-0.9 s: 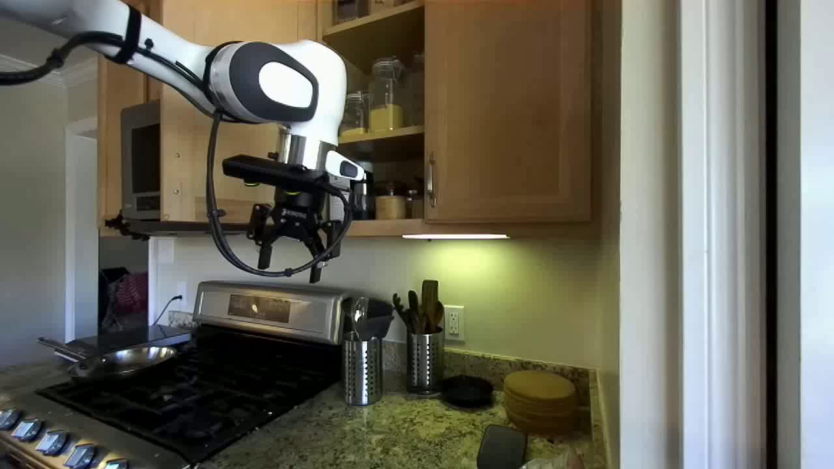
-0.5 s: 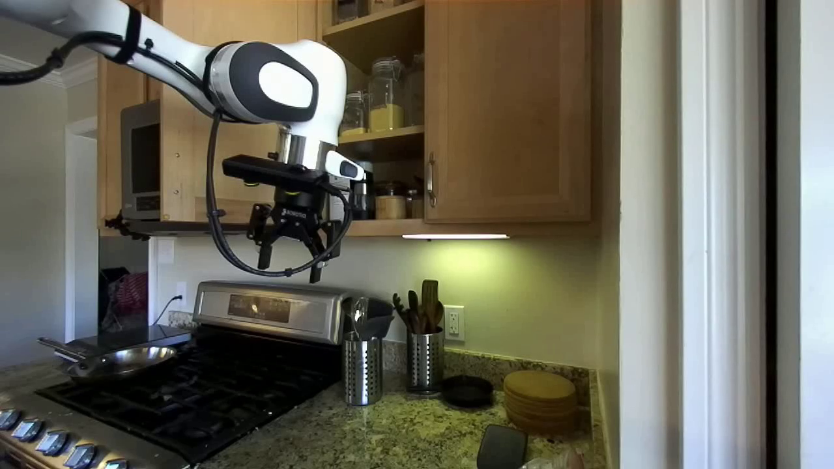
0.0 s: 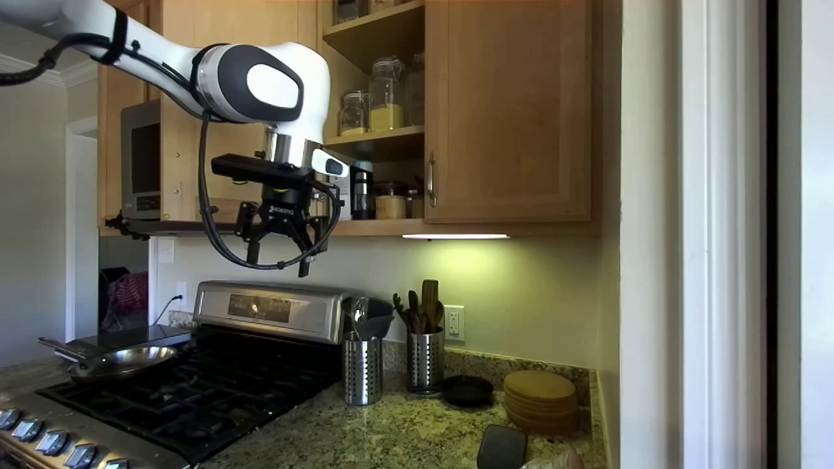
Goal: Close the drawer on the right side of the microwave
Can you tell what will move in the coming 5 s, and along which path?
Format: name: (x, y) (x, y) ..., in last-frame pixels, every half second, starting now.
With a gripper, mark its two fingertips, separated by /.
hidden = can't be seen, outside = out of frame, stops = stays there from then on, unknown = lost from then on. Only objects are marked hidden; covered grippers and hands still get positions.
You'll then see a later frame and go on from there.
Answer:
gripper: (303, 277)/(256, 267) (297, 234)/(250, 228) (290, 190)/(246, 190) (286, 177)/(243, 180) (277, 167)/(234, 169) (247, 135)/(202, 138) (199, 128)/(150, 127) (167, 108)/(115, 105) (178, 114)/(131, 115) (212, 114)/(174, 124) (223, 110)/(188, 125)

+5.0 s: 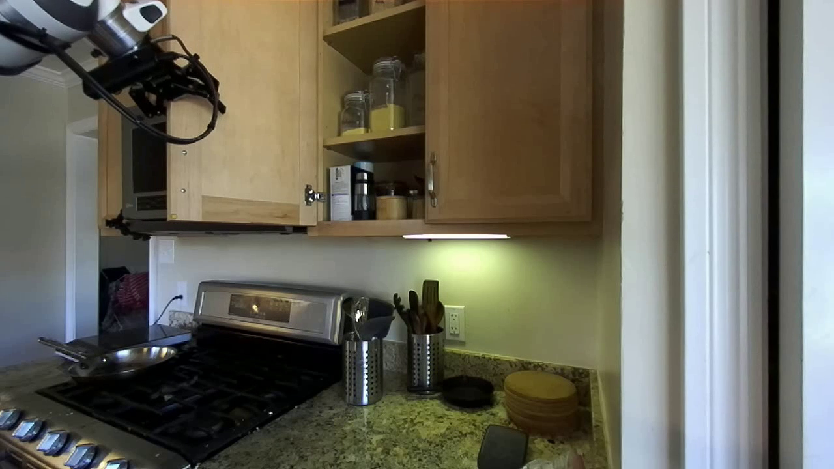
wooden cabinet door: (242, 107) (267, 107) (293, 107) (319, 107) (294, 107) (281, 107) (291, 107) (313, 107) (334, 107) (347, 107) (350, 108)
gripper: (223, 110)/(188, 125) (247, 97)/(215, 117) (324, 128)/(295, 152) (341, 145)/(311, 169) (296, 149)/(257, 165) (285, 147)/(244, 163) (305, 134)/(268, 158) (352, 129)/(320, 159) (366, 136)/(334, 168) (343, 161)/(302, 186) (303, 192)/(255, 205)

